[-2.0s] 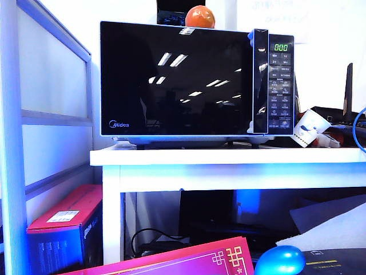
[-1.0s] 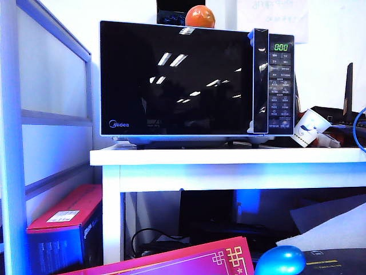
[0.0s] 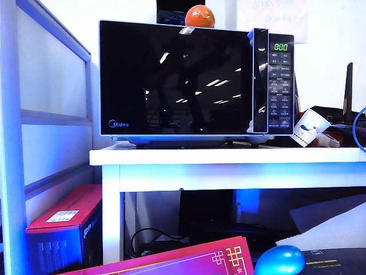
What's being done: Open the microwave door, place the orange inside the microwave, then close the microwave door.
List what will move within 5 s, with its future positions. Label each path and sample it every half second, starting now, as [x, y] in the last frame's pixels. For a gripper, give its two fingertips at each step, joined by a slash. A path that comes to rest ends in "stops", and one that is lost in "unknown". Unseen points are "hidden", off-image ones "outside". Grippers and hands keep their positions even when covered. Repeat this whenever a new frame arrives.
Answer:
robot's right gripper: outside outside outside outside outside outside outside outside [229, 16]/[258, 19] outside [245, 32]/[279, 35]

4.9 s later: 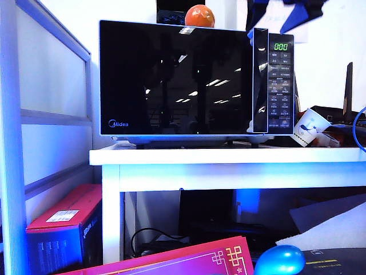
robot's right gripper: [245, 30]/[279, 32] [238, 45]/[270, 47] [240, 50]/[273, 50] [245, 53]/[267, 53] [248, 53]/[262, 53] [254, 50]/[268, 50] [234, 36]/[266, 40] outside/[269, 4] outside [281, 32]/[294, 29] [263, 24]/[274, 23]

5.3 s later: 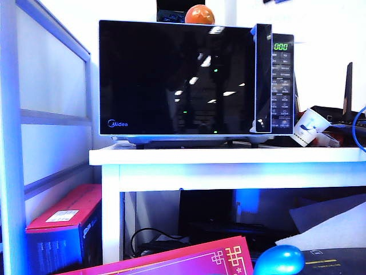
black microwave door: [185, 79] [184, 79] [184, 79] [188, 76] [191, 74] [192, 73] [191, 71] [191, 70] [192, 70] [190, 70] [185, 70]
robot's right gripper: [261, 2]/[272, 2] [289, 16]/[302, 13] [271, 34]/[281, 34] [264, 14]/[273, 16] outside [271, 20]/[280, 21] [256, 9]/[263, 12] outside [280, 32]/[290, 31] [256, 26]/[264, 28] outside/[240, 5]

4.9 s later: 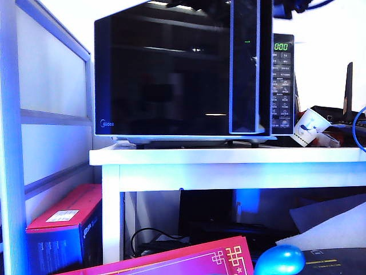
black microwave door: [186, 70] [184, 70] [189, 70] [188, 70] [179, 70] [164, 70] [167, 70] [171, 70] stops
robot's left gripper: outside outside outside outside outside outside [147, 7]/[147, 7] stops
robot's right gripper: [239, 6]/[244, 12] [221, 0]/[228, 6] [251, 26]/[261, 26] [235, 45]/[244, 46] [211, 22]/[217, 26] [173, 4]/[179, 11] outside/[186, 0] outside outside outside [192, 2]/[218, 3]

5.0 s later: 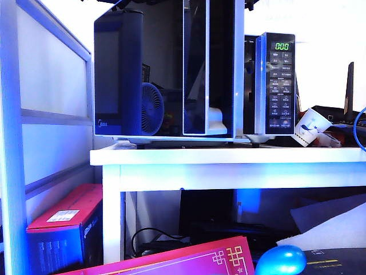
black microwave door: [171, 70] [171, 70] [171, 70] [171, 70] [171, 70] [169, 70] [163, 71] [153, 71] [150, 72] stops
orange: hidden hidden hidden hidden hidden hidden hidden [244, 2] [229, 51] [216, 83] [208, 92]
robot's right gripper: [193, 2]/[218, 3] [190, 11]/[215, 9] [190, 13]/[215, 10] [188, 19]/[212, 16] [190, 19]/[210, 17] [197, 7]/[217, 6] outside outside [213, 43]/[231, 47] [201, 79]/[221, 80] [194, 85]/[214, 85]

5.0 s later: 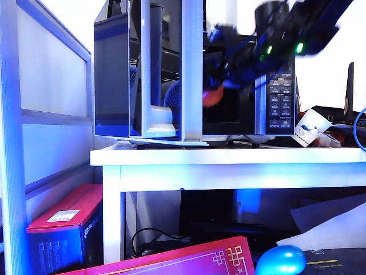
black microwave door: [150, 72] [149, 72] [149, 72] [149, 72] [148, 72] [145, 72] [144, 72] [142, 72] [142, 72] [140, 72] [138, 72]
orange: [208, 92] [204, 99] [192, 97] hidden hidden hidden hidden [181, 111] stops
robot's right gripper: [195, 84]/[214, 84] [189, 93]/[208, 91] [178, 93]/[197, 91] [172, 99]/[190, 98] [169, 103]/[186, 100] [167, 104]/[185, 100] [166, 102]/[185, 99] [164, 107]/[188, 103] [165, 105]/[189, 101] [168, 116]/[191, 111] [172, 120]/[194, 115]

